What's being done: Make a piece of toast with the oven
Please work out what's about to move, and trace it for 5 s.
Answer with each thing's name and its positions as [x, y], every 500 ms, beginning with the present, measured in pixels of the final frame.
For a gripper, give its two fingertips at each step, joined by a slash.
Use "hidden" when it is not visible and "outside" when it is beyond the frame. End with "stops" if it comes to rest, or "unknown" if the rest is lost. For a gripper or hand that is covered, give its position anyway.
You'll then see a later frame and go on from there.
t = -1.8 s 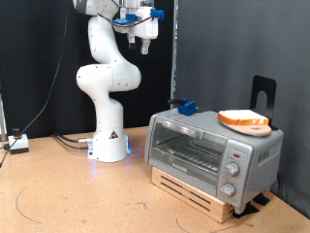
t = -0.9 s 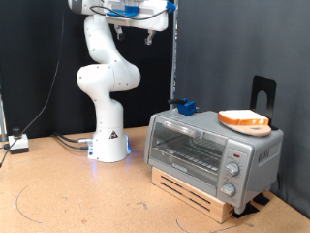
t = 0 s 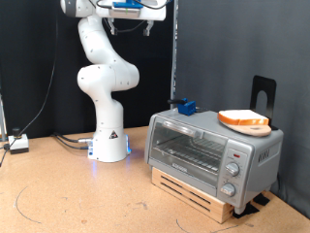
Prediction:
gripper: [116, 35]/[143, 36] [120, 44]/[147, 44] [137, 55]/[160, 48] [152, 63]/[169, 51] [159, 72]/[176, 59] [161, 95]/[178, 82] [164, 101]/[180, 87] [158, 118]/[175, 105] [154, 133]/[173, 121] [150, 138]/[169, 126] [143, 140]/[163, 129]

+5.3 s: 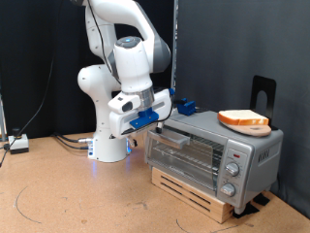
glass oven door with grey handle: [178, 158] [174, 162] [171, 164] [169, 167] [166, 173] [163, 179] [160, 187] [159, 196] stops
gripper: [136, 145]/[158, 134] [130, 155]/[153, 145] [128, 158]/[151, 148] [125, 161]/[149, 151] [120, 173]/[145, 164] [120, 185]/[146, 176] [109, 199]/[135, 191] [102, 210]/[129, 203] [96, 203]/[123, 194] [105, 192]/[129, 179] [123, 168]/[144, 149]

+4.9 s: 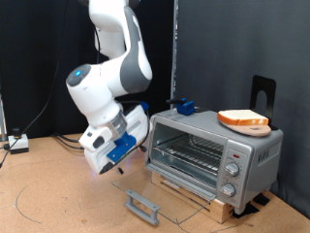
gripper: [122, 173]/[143, 154] [124, 150]/[144, 132] [151, 142]/[165, 121] [180, 116]/[179, 97] [190, 101]/[180, 88] [194, 76]/[179, 70] [188, 54]/[174, 49] [183, 50]/[168, 44] [191, 60]/[174, 56] [193, 77]/[177, 71] [193, 89]/[177, 83]

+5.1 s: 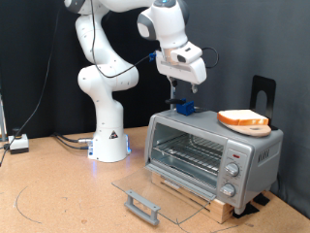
black-handled fork with blue grip block: [186, 107] [186, 107] [186, 107] [186, 107] [186, 107] [186, 106] [187, 105] [184, 105] [176, 105] [169, 104] [154, 106]
gripper: [192, 91]/[176, 86] [189, 102]/[172, 97] [192, 109]/[175, 103] [195, 109]/[177, 103] [195, 110]/[178, 104] [196, 112]/[179, 106] [192, 111]/[183, 108] [192, 101]/[184, 99] [191, 102]/[185, 101] [170, 108]/[168, 106] [152, 111]/[150, 109]

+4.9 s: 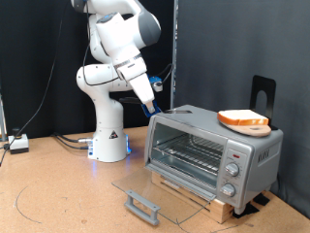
black-handled fork with blue grip block: [153, 107] [162, 102] [176, 106] [185, 115] [188, 114] [187, 111] [189, 110] [194, 112] [204, 115] [214, 116] [218, 114]
slice of bread: [243, 117] [243, 117] [243, 117] [243, 117] [243, 117] [243, 117] [243, 116] [243, 117] [243, 117] [244, 116] [248, 113]
gripper: [152, 111]/[150, 109] [163, 105]/[159, 103] [176, 109]/[172, 106] [184, 120]/[180, 117] [190, 119]/[185, 115] [186, 115]/[181, 111] [188, 113]/[183, 110] [194, 116]/[189, 113] [203, 120]/[198, 116] [215, 120]/[209, 117] [219, 118]/[213, 115]

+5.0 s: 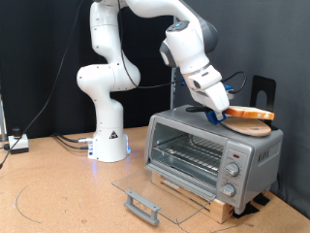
black-handled fork with blue grip block: [218, 114] [213, 111] [200, 110] [174, 112] [145, 114] [118, 114] [124, 129] [126, 152] [144, 157] [164, 154] [172, 148]
slice of bread: [248, 113] [244, 108] [230, 106] [205, 108] [176, 110] [150, 111] [154, 127] [154, 150] [171, 154] [189, 151] [198, 148]
gripper: [219, 118]/[213, 115] [211, 114]/[206, 112] [202, 114]/[198, 112] [174, 117]/[169, 114] [144, 119]/[141, 116] [116, 120]/[114, 116] [122, 134]/[119, 129] [121, 158]/[118, 152] [142, 162]/[137, 157] [164, 159]/[157, 154] [178, 151]/[170, 148]

